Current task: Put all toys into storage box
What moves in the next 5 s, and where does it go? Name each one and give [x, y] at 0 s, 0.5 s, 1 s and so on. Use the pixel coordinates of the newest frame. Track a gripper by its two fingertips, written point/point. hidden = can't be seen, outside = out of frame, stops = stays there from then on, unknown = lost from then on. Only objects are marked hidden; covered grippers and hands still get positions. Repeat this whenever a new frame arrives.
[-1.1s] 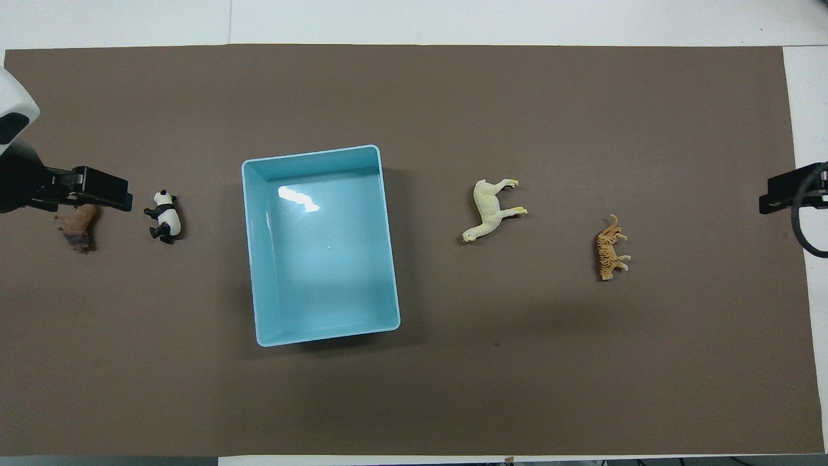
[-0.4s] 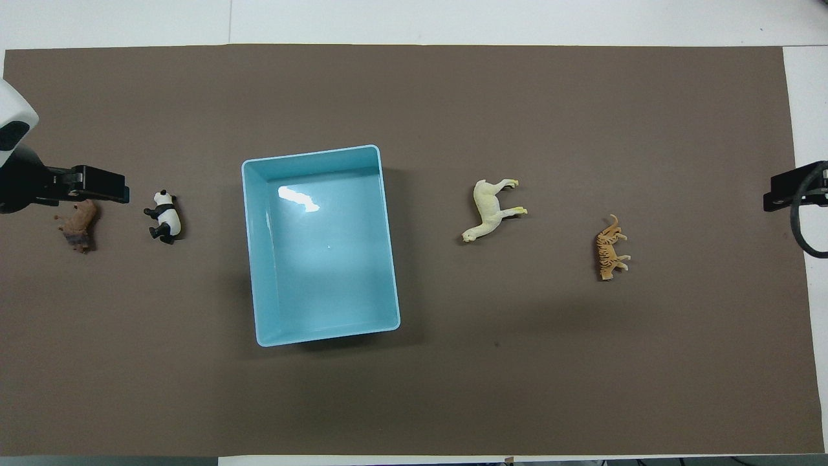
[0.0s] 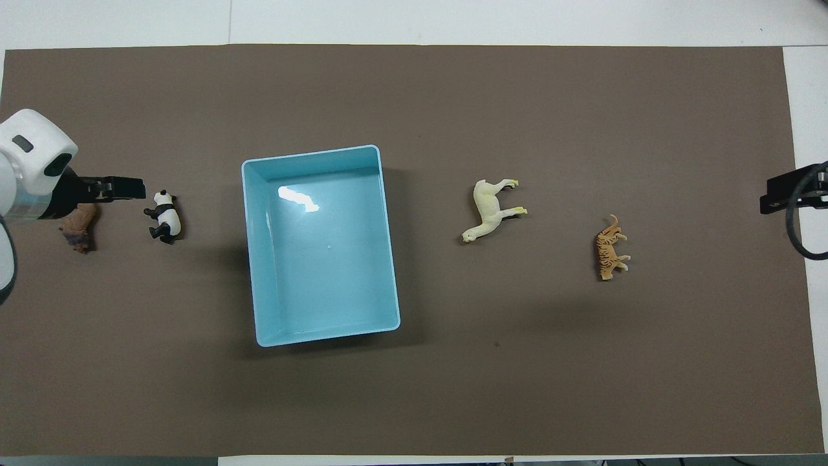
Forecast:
black and white toy panda: [164, 216] [164, 216] [164, 216] [164, 215] [186, 204] [266, 199] [300, 215] [300, 215] hidden [300, 215] [300, 215]
orange toy tiger: [611, 249] [611, 249] [611, 249] [611, 249] [611, 249] [609, 246] [599, 235] [483, 216] hidden hidden [329, 247]
robot's left gripper: [139, 189]/[83, 194] [161, 192]/[116, 200] [180, 195]/[138, 204] [173, 203]/[149, 209] [174, 174]/[147, 183] [284, 181]/[258, 196] [237, 176]/[187, 195] [72, 177]/[13, 176] [86, 215]/[35, 223] [78, 230]/[29, 242] [92, 231]/[51, 242]
robot's right gripper: outside/[765, 205] [716, 235]/[656, 239] [644, 247]/[596, 254] [637, 241]/[591, 248] [634, 241]/[590, 247] [611, 245]/[592, 246] [600, 234]/[583, 236] [486, 206]/[464, 209] [354, 241]/[335, 245] [369, 230]/[325, 233] [470, 169]/[416, 178]

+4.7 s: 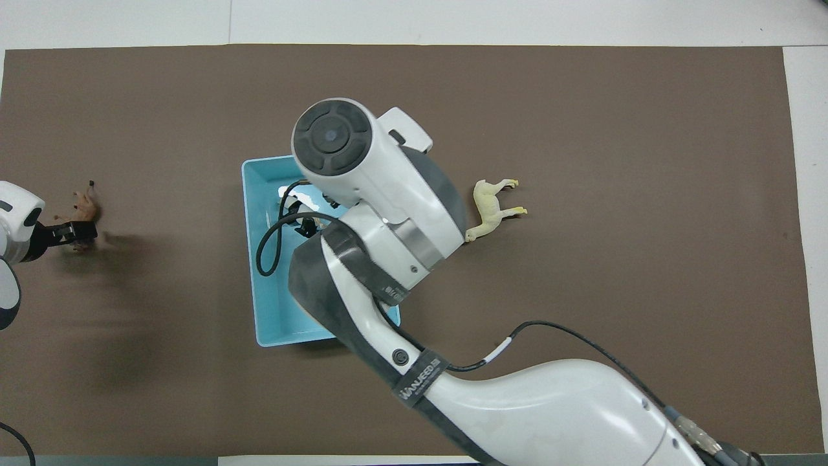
brown toy lion: [79, 223] [80, 219] [90, 179] [204, 218] [297, 258] [299, 277] [299, 277] hidden [298, 278] stops
cream toy llama: [492, 210] hidden [492, 210] [491, 208] [481, 207] [420, 211] [343, 236] [338, 278] [340, 303] stops
robot's left gripper: [88, 231]/[40, 243] [84, 232]/[62, 238] [89, 196]/[66, 202] [256, 215]/[233, 224] [294, 231]/[251, 253] [181, 213]/[116, 231] [123, 218]/[50, 222] [123, 218]/[53, 220] [127, 214]/[56, 214] [121, 205]/[50, 205] [109, 194]/[36, 195]
robot's right gripper: [405, 201]/[352, 201] [498, 167]/[448, 180] [506, 198]/[465, 213] [500, 203]/[478, 212] [498, 198]/[478, 206] [427, 213]/[403, 219] [339, 254]/[316, 260] [346, 243]/[300, 251] [487, 124]/[424, 127] [655, 79]/[594, 88] [786, 125]/[715, 125]

